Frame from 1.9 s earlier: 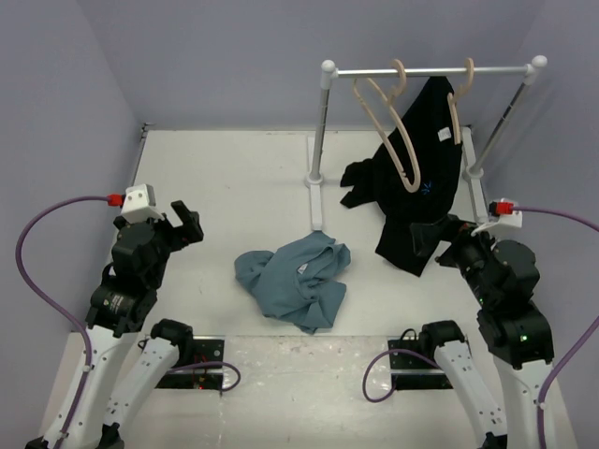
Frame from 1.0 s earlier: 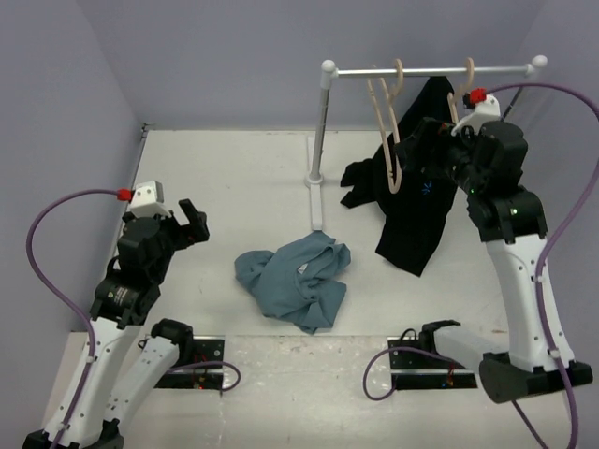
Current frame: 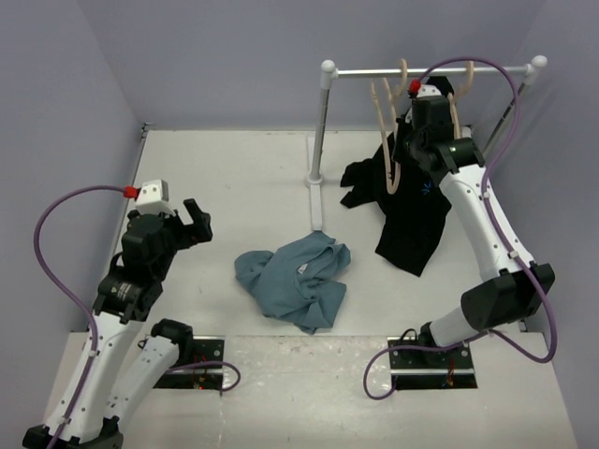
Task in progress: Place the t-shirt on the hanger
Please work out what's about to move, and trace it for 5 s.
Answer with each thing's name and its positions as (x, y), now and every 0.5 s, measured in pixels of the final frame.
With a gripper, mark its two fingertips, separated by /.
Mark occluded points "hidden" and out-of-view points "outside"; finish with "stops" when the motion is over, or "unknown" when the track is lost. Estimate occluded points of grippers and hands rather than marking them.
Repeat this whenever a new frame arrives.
blue t-shirt: (296, 280) (296, 280) (296, 280) (296, 280) (296, 276) (295, 271) (294, 269) (293, 268) (269, 263) (246, 257) (242, 251)
beige hanger: (389, 127) (395, 161) (403, 187) (403, 199) (388, 215) (370, 238) (360, 252) (351, 249) (311, 245) (270, 242) (265, 249)
robot's left gripper: (172, 222)/(208, 215) (214, 205)/(247, 205) (291, 244)/(315, 259) (304, 243)/(321, 256) (313, 241)/(314, 241) (291, 199)/(292, 199) (294, 197)/(294, 197) (285, 202)/(285, 202) (248, 188)/(248, 188) (245, 195)/(245, 195) (244, 213)/(245, 213)
robot's right gripper: (396, 151)/(398, 151) (412, 162)/(414, 163) (425, 220)/(426, 220) (423, 229)/(425, 229) (411, 243)/(413, 243) (399, 266)/(400, 266) (392, 286)/(393, 286) (386, 277)/(388, 277) (313, 245)/(314, 244) (301, 266)/(302, 266) (284, 280)/(286, 279)

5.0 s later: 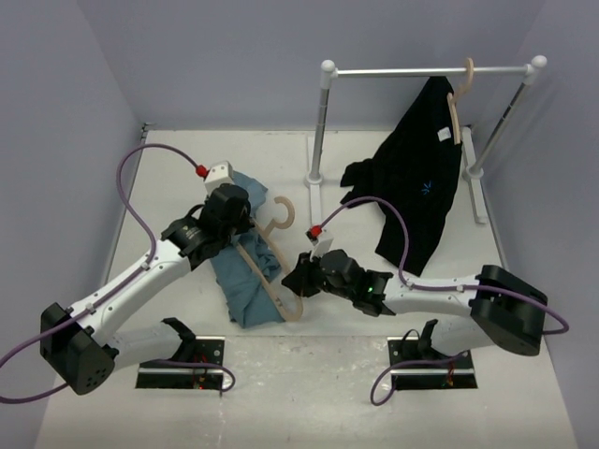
blue t-shirt: (241, 251) (244, 247) (249, 242) (248, 239) (243, 241) (242, 242) (242, 240) (239, 228) (240, 216) (246, 206) (268, 206)
beige hanger: (265, 250) (268, 247) (282, 238) (286, 232) (268, 231) (255, 234) (246, 226) (241, 201) (245, 181) (265, 166) (310, 174)
robot's left gripper: (244, 214)/(244, 214) (239, 218)/(239, 218) (235, 171)/(235, 171) (202, 162)/(202, 162) (210, 187)/(210, 186) (209, 189)/(210, 189) (210, 182)/(210, 182) (205, 156)/(205, 156) (214, 155)/(214, 155) (253, 169)/(253, 169) (208, 128)/(250, 138)
robot's right gripper: (282, 282)/(285, 281) (277, 291)/(278, 291) (289, 284)/(290, 284) (293, 271)/(294, 271) (283, 273)/(284, 273) (272, 278)/(273, 278) (269, 276)/(270, 275) (255, 241)/(256, 241) (262, 220)/(263, 219) (277, 208)/(278, 208) (322, 217)/(323, 217)

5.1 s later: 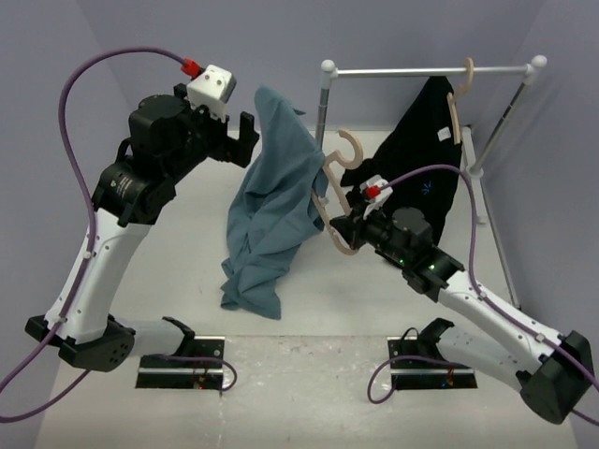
blue t-shirt: (272, 206) (275, 218) (277, 229) (275, 239) (270, 235) (258, 239) (261, 239) (268, 238) (298, 233) (315, 234) (319, 232)
beige hanger: (319, 175) (319, 190) (319, 204) (320, 210) (317, 190) (307, 189) (305, 187) (301, 185) (309, 182) (322, 193) (330, 193)
robot's left gripper: (218, 117)/(258, 135) (269, 113)/(287, 161) (295, 148)/(297, 189) (303, 195)/(302, 196) (300, 187)/(300, 188) (284, 190)/(284, 192) (285, 189)/(285, 190) (280, 187)/(281, 188) (280, 189)/(280, 190) (289, 198)/(290, 199) (298, 197)/(298, 198)
robot's right gripper: (331, 220)/(332, 219) (354, 229)/(355, 228) (355, 233)/(356, 232) (361, 235)/(361, 234) (369, 213)/(401, 199) (340, 233)/(354, 241) (306, 228)/(313, 232) (340, 225)/(340, 225) (403, 187)/(403, 187) (406, 176)/(407, 176) (390, 174)/(391, 174)

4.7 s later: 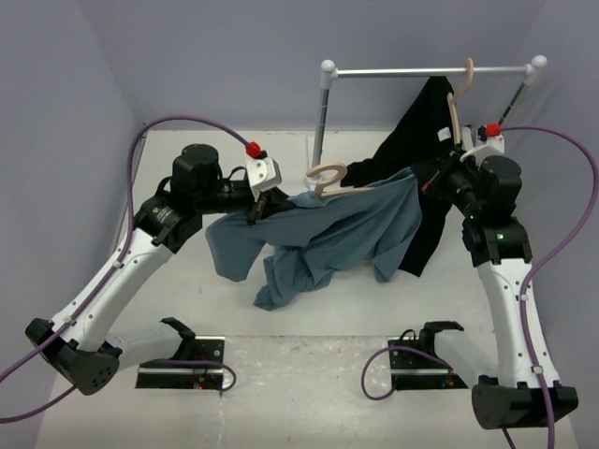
blue t-shirt: (322, 234) (318, 230) (316, 229) (337, 252) (339, 255) (348, 259) (367, 266) (362, 264) (356, 262) (354, 266) (353, 269)
beige hanger: (327, 197) (333, 190) (339, 186) (345, 210) (348, 210) (354, 212) (368, 214) (367, 214) (365, 214) (359, 220) (356, 225)
robot's left gripper: (294, 202)/(294, 203) (304, 185)/(304, 186) (311, 189)/(312, 190) (314, 215)/(314, 216) (321, 211)/(321, 212) (258, 184)/(282, 214) (255, 200)/(268, 208) (231, 190)/(231, 190) (226, 180)/(253, 188) (324, 162)/(323, 201) (365, 202)/(359, 222)
robot's right gripper: (415, 166)/(415, 166) (364, 189)/(365, 189) (377, 191)/(398, 180) (342, 206)/(349, 185) (339, 195)/(340, 190) (360, 176)/(360, 175) (374, 183)/(375, 182) (379, 175)/(380, 174) (373, 180)/(374, 179) (357, 192)/(358, 190) (357, 195)/(357, 194)

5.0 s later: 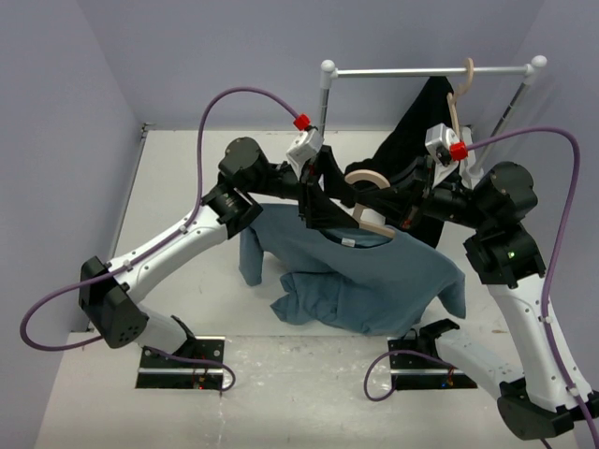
blue t-shirt: (353, 269) (347, 268) (343, 268) (344, 264) (378, 242) (399, 231) (370, 245) (364, 223) (361, 208) (361, 206) (365, 200)
beige hanger: (356, 225) (355, 224) (353, 224) (361, 218) (421, 181) (448, 164) (392, 183) (393, 139) (390, 117) stops
black t-shirt on hanger: (414, 181) (414, 181) (414, 181) (414, 181) (414, 181) (413, 180) (412, 178) (408, 168) (409, 159) (410, 156) (412, 152)
robot's left gripper: (365, 200)/(358, 223) (370, 211)/(370, 212) (360, 212)/(360, 213) (357, 167)/(350, 198) (151, 122)/(190, 115) (179, 203)/(217, 209) (187, 229)/(222, 237) (187, 229)/(222, 237) (189, 230)/(224, 238) (193, 230)/(227, 240) (196, 231)/(229, 242)
robot's right gripper: (357, 195)/(357, 194) (355, 207)/(362, 183) (378, 251)/(388, 229) (380, 246)/(381, 244) (455, 211)/(457, 210) (427, 207)/(429, 207) (393, 210)/(395, 210) (392, 163)/(394, 163) (383, 135)/(385, 135) (382, 146)/(401, 149) (421, 169)/(450, 180)

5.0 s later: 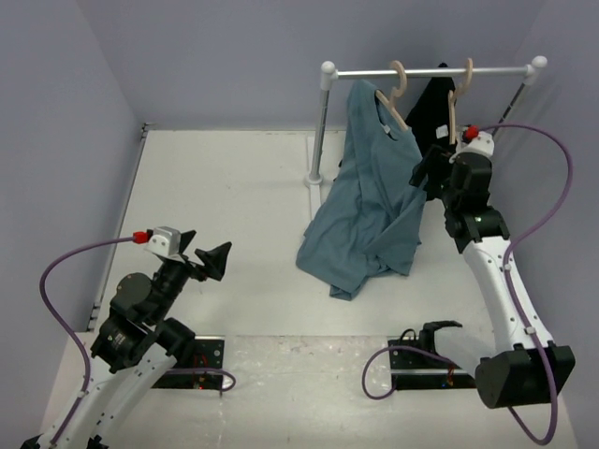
robot's left gripper: (195, 230)/(229, 241) (197, 231)/(231, 243) (199, 231)/(232, 243) (199, 231)/(232, 243) (199, 231)/(232, 244) (200, 232)/(233, 245) (200, 232)/(233, 245) (201, 232)/(233, 245) (201, 232)/(233, 245) (177, 229)/(213, 227) (147, 233)/(183, 220)
robot's right gripper: (415, 168)/(443, 178) (427, 174)/(455, 184) (410, 178)/(437, 182) (418, 158)/(427, 159) (376, 172)/(378, 173) (378, 163)/(394, 165) (394, 159)/(409, 160) (360, 170)/(361, 170) (384, 168)/(386, 169) (392, 166)/(430, 173) (439, 223)/(480, 229)

